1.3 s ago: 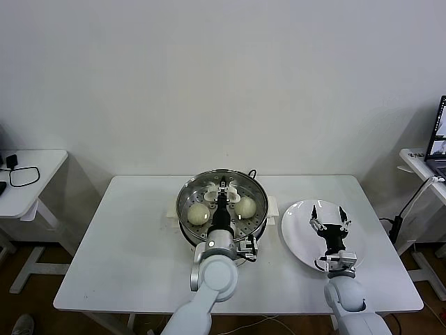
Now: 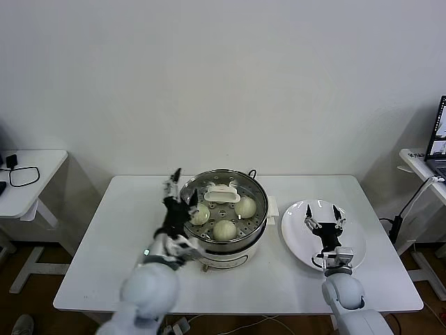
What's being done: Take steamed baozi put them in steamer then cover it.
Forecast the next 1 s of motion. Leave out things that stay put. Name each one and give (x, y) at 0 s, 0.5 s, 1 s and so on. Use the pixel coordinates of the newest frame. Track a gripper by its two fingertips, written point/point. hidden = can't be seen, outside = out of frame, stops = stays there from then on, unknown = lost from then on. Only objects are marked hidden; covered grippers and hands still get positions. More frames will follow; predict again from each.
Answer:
robot's left gripper: (181, 169)/(198, 191) (149, 174)/(175, 188) (135, 185)/(162, 194)
robot's right gripper: (336, 206)/(310, 205) (329, 211)/(304, 211) (326, 219)/(301, 219)

